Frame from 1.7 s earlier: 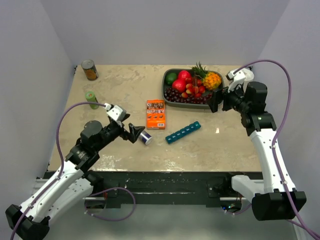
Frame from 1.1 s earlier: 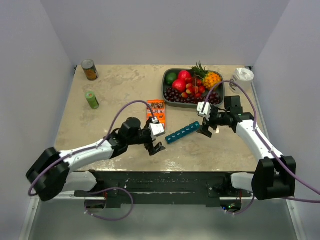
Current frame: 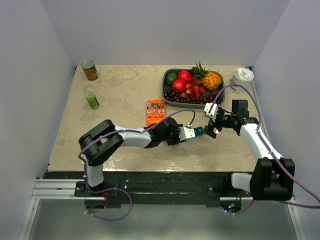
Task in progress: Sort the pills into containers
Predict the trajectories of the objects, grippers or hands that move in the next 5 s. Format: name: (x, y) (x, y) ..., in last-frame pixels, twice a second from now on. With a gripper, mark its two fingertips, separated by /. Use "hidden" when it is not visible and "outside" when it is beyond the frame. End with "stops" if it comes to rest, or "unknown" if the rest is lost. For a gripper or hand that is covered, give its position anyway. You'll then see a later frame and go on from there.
teal weekly pill organizer: (186, 134) (183, 140) (181, 144) (180, 145) (179, 145) (178, 146) (178, 147) (178, 147) (178, 147) (179, 147) (180, 145)
robot's left gripper: (178, 134)/(180, 140) (174, 140)/(175, 147) (173, 143)/(174, 150) (172, 144)/(173, 151) (173, 143)/(174, 150) (170, 143)/(172, 151) (170, 145)/(171, 153) (170, 146)/(171, 153) (170, 146)/(172, 153) (171, 145)/(173, 152) (172, 144)/(174, 151)
robot's right gripper: (202, 131)/(207, 115) (199, 144)/(198, 127) (195, 146)/(191, 130) (193, 150)/(189, 135) (191, 145)/(189, 138) (188, 146)/(187, 140) (186, 133)/(187, 126) (187, 134)/(187, 129) (191, 147)/(191, 146) (186, 136)/(186, 134) (186, 135)/(187, 134)

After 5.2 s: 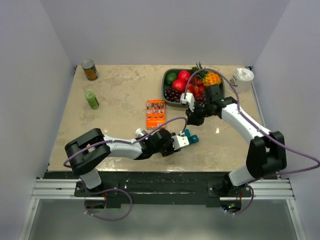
robot's left gripper: (172, 143)/(174, 150) (172, 138)/(177, 149) (176, 141)/(176, 141) (176, 145)/(176, 145) (176, 142)/(176, 142) (170, 147)/(170, 147) (170, 146)/(170, 146) (156, 122)/(165, 133) (138, 123)/(152, 132) (134, 130)/(150, 135) (133, 139)/(148, 135)

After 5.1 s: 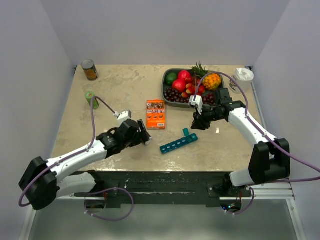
white pill bottle with dark label: (145, 137) (145, 137) hidden hidden hidden (167, 144) (168, 143) (168, 148) (170, 149) (166, 145) (165, 142)
white bottle cap: hidden hidden hidden hidden hidden (173, 140) (175, 140) (175, 145) (176, 146) (172, 141) (170, 138)
robot's left gripper: (133, 140)/(148, 135) (139, 142)/(151, 135) (140, 137)/(148, 133) (140, 140)/(148, 142) (158, 144)/(162, 152) (167, 141)/(170, 151) (169, 140)/(172, 149) (168, 145)/(170, 155) (168, 146)/(170, 156) (163, 141)/(167, 150) (163, 140)/(167, 148)
robot's right gripper: (191, 128)/(192, 125) (191, 128)/(192, 125) (192, 128)/(193, 125) (191, 130)/(192, 127) (191, 136)/(192, 120) (176, 140)/(179, 129) (174, 139)/(178, 131) (175, 147)/(175, 141) (177, 154)/(173, 136) (171, 134)/(180, 122) (169, 135)/(179, 126)

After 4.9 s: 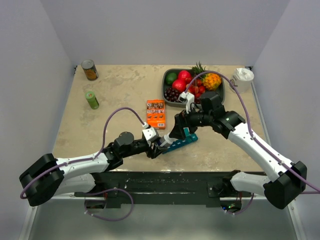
robot's left gripper: (163, 140)/(167, 148) (163, 139)/(167, 148) (163, 139)/(167, 148) (163, 140)/(167, 148) (164, 139)/(168, 147) (164, 139)/(168, 147) (166, 143)/(169, 152) (167, 145)/(170, 154) (165, 142)/(168, 152) (163, 136)/(168, 145) (164, 135)/(168, 144)
robot's right gripper: (169, 135)/(179, 126) (169, 136)/(179, 127) (169, 136)/(179, 128) (169, 137)/(178, 128) (169, 137)/(178, 129) (169, 136)/(172, 133) (173, 142)/(172, 137) (178, 151)/(172, 134) (175, 142)/(174, 123) (168, 138)/(175, 127) (169, 136)/(171, 132)

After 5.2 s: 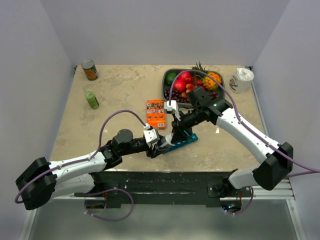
white pill bottle with dark label: (165, 142) (166, 144) (168, 149) (169, 154) (166, 145) (165, 138) (166, 138) (165, 137) (165, 140) (166, 145) (166, 146)
white bottle cap: (170, 138) (172, 140) (173, 145) (174, 151) (171, 141) (171, 134) (172, 134) (171, 133) (170, 136) (171, 142) (171, 143)
robot's left gripper: (165, 139)/(169, 148) (167, 141)/(169, 151) (169, 147)/(170, 157) (171, 154)/(169, 163) (167, 140)/(169, 149) (165, 136)/(169, 145) (164, 134)/(168, 143) (163, 133)/(168, 141) (165, 138)/(169, 148) (168, 143)/(169, 153) (170, 146)/(170, 156)
robot's right gripper: (171, 142)/(171, 136) (174, 144)/(170, 137) (175, 149)/(170, 142) (175, 154)/(170, 147) (174, 140)/(170, 119) (168, 133)/(172, 119) (167, 129)/(176, 121) (168, 131)/(172, 128) (169, 140)/(169, 134) (172, 145)/(168, 138) (174, 147)/(169, 140)

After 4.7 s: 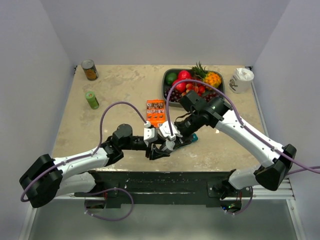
white pill bottle with dark label: (166, 146) (166, 145) (165, 143) (164, 141) (163, 139) (162, 141) (161, 140) (159, 140) (160, 140) (160, 139) (162, 136)
white bottle cap: (171, 144) (171, 142) (171, 140) (170, 137) (168, 135) (167, 136) (177, 121) hidden hidden hidden hidden
robot's left gripper: (169, 145)/(170, 155) (170, 146)/(170, 156) (167, 140)/(169, 150) (166, 136)/(169, 146) (164, 135)/(167, 144) (164, 139)/(166, 149) (161, 137)/(164, 147) (159, 137)/(162, 147) (160, 138)/(164, 147) (161, 137)/(165, 146) (162, 133)/(166, 142)
robot's right gripper: (173, 147)/(169, 139) (173, 148)/(169, 140) (169, 137)/(169, 119) (165, 135)/(171, 125) (167, 135)/(170, 130) (168, 141)/(168, 134) (178, 125)/(177, 117) (210, 125)/(214, 121) (211, 130)/(217, 126) (210, 129)/(218, 120) (195, 128)/(198, 111)

